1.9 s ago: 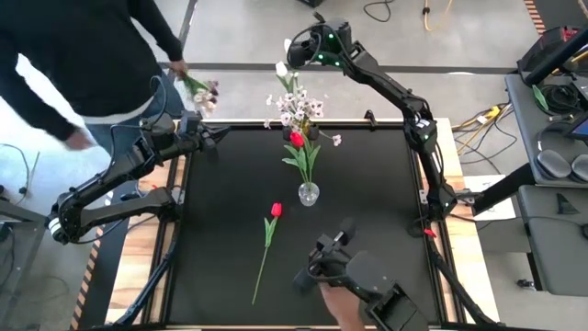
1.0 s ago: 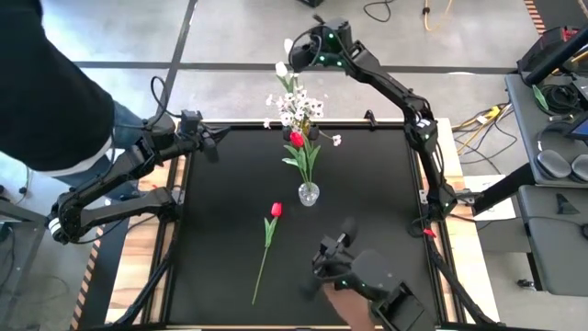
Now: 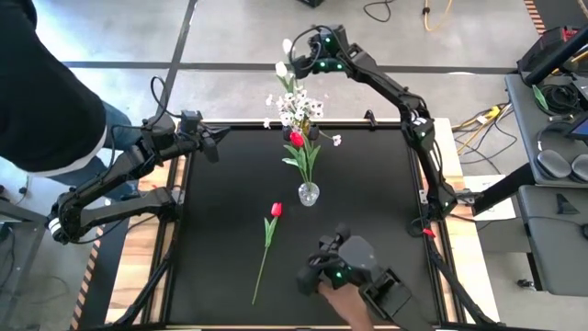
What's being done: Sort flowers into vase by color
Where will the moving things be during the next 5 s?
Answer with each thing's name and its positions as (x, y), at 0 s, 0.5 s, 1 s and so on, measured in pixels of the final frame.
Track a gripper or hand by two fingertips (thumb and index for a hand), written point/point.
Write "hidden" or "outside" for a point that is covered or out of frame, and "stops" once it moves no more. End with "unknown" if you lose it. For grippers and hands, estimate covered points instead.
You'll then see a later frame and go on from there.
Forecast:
red tulip: (268, 242) (268, 242) (268, 242) (268, 242) (268, 242) (268, 242) (268, 242) (268, 242) (271, 234) (272, 218) (267, 202)
mixed flower bouquet: hidden hidden hidden hidden hidden hidden (130, 54) (153, 109) (160, 87) (148, 90) (149, 97)
black handheld controller: (349, 270) (351, 270) (357, 277) (375, 288) (411, 307) (446, 324) hidden hidden hidden hidden hidden
hand on the left: outside outside outside outside outside outside outside (56, 147)/(58, 157) (36, 158)/(36, 166) (50, 193)/(51, 201) (62, 197)/(64, 205)
hand on the right: outside outside outside outside outside outside (133, 47)/(129, 54) (143, 85)/(139, 92) (145, 70)/(141, 76) (130, 77)/(125, 84) (131, 85)/(127, 92)
operator's right hand: (320, 286)/(334, 275) (324, 283)/(337, 274) (328, 290)/(341, 280) (330, 294)/(344, 283) outside outside outside outside outside outside outside
robot's left gripper: (230, 129)/(230, 129) (230, 129)/(230, 129) (230, 129)/(230, 129) (231, 132)/(231, 132) (254, 156)/(254, 156) (260, 202)/(260, 202) (262, 223)/(264, 224) (269, 226)/(275, 228) (279, 221)/(279, 221) (283, 205)/(283, 205) (265, 194)/(265, 194)
robot's right gripper: (292, 65)/(297, 63) (294, 65)/(294, 65) (297, 74)/(297, 74) (300, 64)/(303, 62) (324, 52)/(324, 52) (341, 58)/(341, 58) (350, 69)/(350, 69) (348, 82)/(348, 82) (349, 85)/(349, 85) (349, 98)/(349, 98) (322, 127)/(322, 127)

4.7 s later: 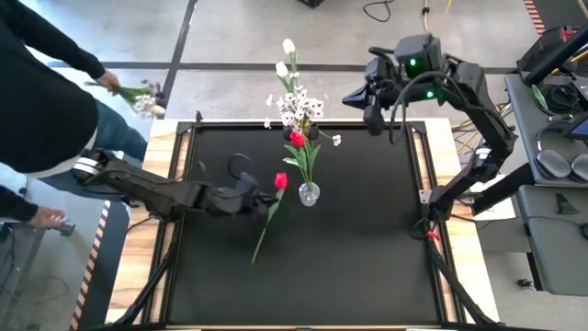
red tulip: (272, 210) (263, 197) (255, 185) (249, 175) (253, 177) (257, 180) (265, 178) (280, 169) (301, 164) (306, 165) (307, 165)
mixed flower bouquet: (139, 97) (155, 97) (172, 97) (185, 96) (185, 96) (185, 96) (180, 90) (167, 77) (163, 47) (212, 44) (232, 33)
hand on the left: (64, 213)/(67, 222) (60, 186)/(62, 194) (55, 159)/(57, 167) (52, 137)/(54, 145) (57, 138)/(58, 146) (61, 138)/(62, 146) (64, 142)/(65, 149) (67, 149)/(67, 156) (94, 137)/(96, 144) (133, 102)/(133, 111) (167, 79)/(166, 88)
hand on the right: (119, 86)/(115, 93) (139, 84)/(135, 91) (159, 82)/(154, 89) (175, 81)/(170, 87) (175, 79)/(171, 86) (175, 78)/(171, 85) (169, 72)/(165, 79) (152, 60)/(148, 66) (145, 32)/(141, 39) (200, 26)/(197, 33) (220, 16)/(216, 23)
robot's left gripper: (280, 199)/(280, 199) (256, 190)/(256, 190) (246, 172)/(246, 172) (253, 173)/(253, 173) (254, 174)/(254, 174) (256, 177)/(256, 177) (262, 178)/(262, 178) (257, 176)/(258, 181) (248, 169)/(248, 174) stops
robot's right gripper: (344, 103)/(344, 103) (304, 149)/(304, 149) (266, 175)/(268, 170) (249, 175)/(252, 164) (248, 173)/(250, 167) (252, 173)/(256, 163) (252, 172)/(253, 168) (271, 157)/(272, 157) (294, 152)/(294, 151) (300, 154)/(300, 153) (302, 153)/(302, 152)

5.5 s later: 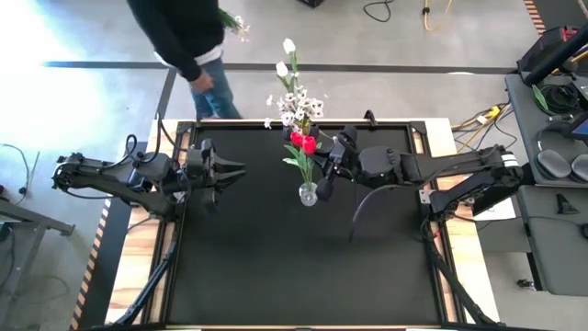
mixed flower bouquet: (231, 24) (280, 12) (312, 4) (308, 1) hidden hidden hidden (273, 49) (261, 57) (260, 55) (252, 51)
hand on the left: (212, 83)/(208, 91) (256, 44)/(255, 47) (285, 2)/(288, 0) outside (276, 3)/(279, 6) outside outside (250, 51)/(247, 59) (236, 54)/(233, 60) (234, 50)/(230, 56) (226, 42)/(222, 49)
robot's left gripper: (246, 166)/(246, 172) (246, 167)/(246, 172) (246, 167)/(247, 173) (242, 168)/(242, 173) (236, 165)/(236, 170) (235, 174)/(235, 174) (237, 166)/(237, 166) (235, 160)/(235, 160) (226, 157)/(226, 157) stops
robot's right gripper: (305, 151)/(305, 151) (305, 154)/(305, 153) (312, 158)/(317, 151) (312, 165)/(321, 154) (317, 169)/(329, 157) (328, 166)/(331, 160) (340, 177)/(340, 177) (364, 171)/(364, 171) (372, 170)/(372, 170) (370, 173)/(370, 173) (368, 175)/(368, 175)

